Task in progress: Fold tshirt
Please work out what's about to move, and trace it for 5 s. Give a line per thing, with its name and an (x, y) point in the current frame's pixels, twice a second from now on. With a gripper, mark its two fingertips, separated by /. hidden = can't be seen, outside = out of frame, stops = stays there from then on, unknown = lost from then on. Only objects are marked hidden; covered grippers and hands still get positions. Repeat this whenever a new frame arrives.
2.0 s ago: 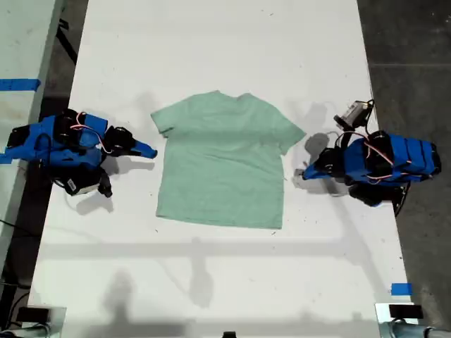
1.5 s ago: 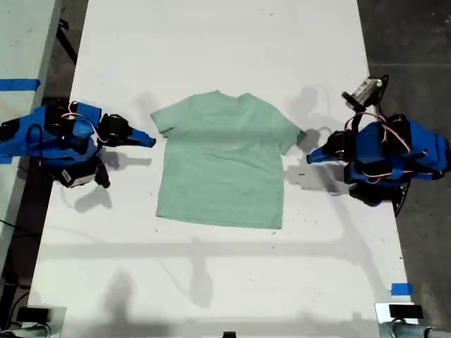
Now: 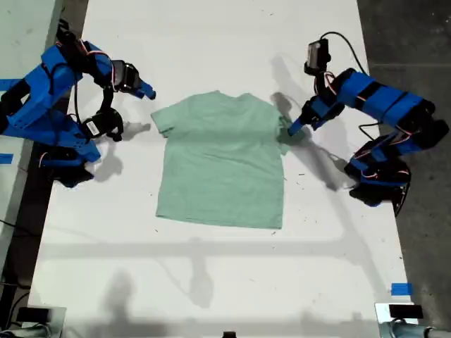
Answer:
green t-shirt: (225, 159) (231, 159) (236, 159) (232, 161) (228, 162) (228, 162) (228, 162) (226, 161) (222, 157) (209, 145) (211, 148)
robot's left gripper: (143, 95)/(149, 95) (145, 96)/(151, 96) (146, 96)/(150, 96) (146, 96)/(151, 96) (148, 98)/(152, 98) (148, 99)/(156, 99) (156, 96)/(173, 98) (167, 106)/(185, 108) (173, 109)/(177, 109) (165, 88)/(165, 88) (213, 102)/(214, 102)
robot's right gripper: (315, 126)/(298, 130) (312, 133)/(295, 138) (314, 133)/(313, 133) (298, 112)/(297, 112) (248, 130)/(247, 130) (260, 127)/(243, 133) (290, 126)/(276, 131) (300, 130)/(285, 134) (311, 135)/(297, 138) (314, 137)/(299, 140) (313, 142)/(299, 145)

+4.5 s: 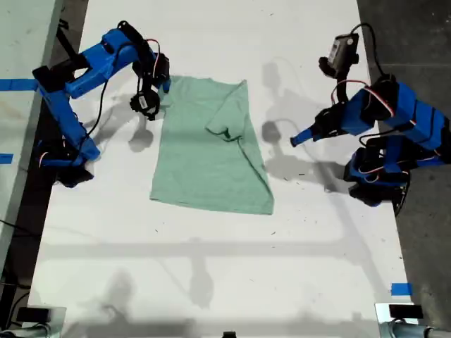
green t-shirt: (209, 145) (211, 148) (211, 148) (211, 148) (211, 148) (214, 147) (218, 147) (219, 151) (217, 151) stops
robot's left gripper: (165, 88)/(165, 88) (213, 102)/(214, 102) (218, 104)/(235, 108) (180, 125)/(198, 128) (169, 151)/(183, 154) (168, 154)/(181, 157) (167, 154)/(180, 157) (167, 154)/(180, 156) (164, 154)/(177, 157) (161, 159)/(175, 162) (168, 174)/(177, 177)
robot's right gripper: (314, 137)/(299, 140) (313, 142)/(299, 145) (309, 153)/(296, 156) (297, 171)/(282, 177) (283, 180)/(266, 188) (273, 181)/(266, 185) (280, 177)/(279, 178) (243, 180)/(242, 180) (253, 180)/(235, 189) (268, 173)/(251, 181) (269, 178)/(253, 186)

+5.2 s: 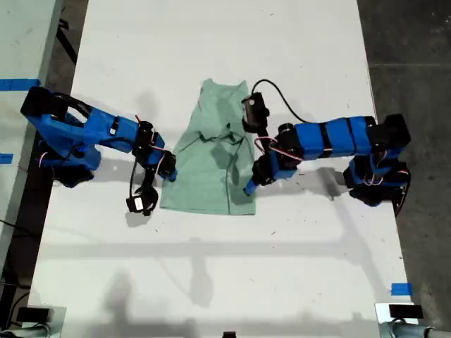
robot's left gripper: (167, 178)/(170, 179) (154, 171)/(154, 171) (191, 182)/(192, 182) (176, 179)/(193, 185) (144, 174)/(159, 176) (149, 184)/(162, 186) (162, 200)/(175, 202) (164, 210)/(174, 213) (167, 203)/(168, 203) (167, 202)/(168, 202) (179, 228)/(180, 228)
robot's right gripper: (269, 180)/(253, 189) (269, 181)/(253, 190) (269, 182)/(253, 190) (271, 180)/(256, 188) (275, 182)/(261, 188) (254, 190)/(234, 197) (239, 201)/(221, 208) (236, 209)/(220, 215) (231, 213)/(229, 214) (237, 210)/(236, 210) (247, 222)/(245, 222)

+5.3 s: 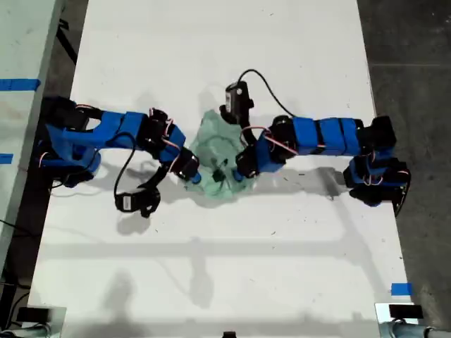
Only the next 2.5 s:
green t-shirt: (218, 158) (221, 144) (223, 134) stops
robot's left gripper: (194, 182)/(194, 183) (199, 117)/(199, 117) (175, 48)/(194, 45) (163, 79)/(168, 79) (151, 164)/(151, 164) (151, 171)/(154, 169)
robot's right gripper: (239, 178)/(238, 178) (251, 124)/(249, 125) (296, 62)/(280, 60) (331, 103)/(322, 102) (312, 174)/(312, 174) (307, 179)/(306, 180)

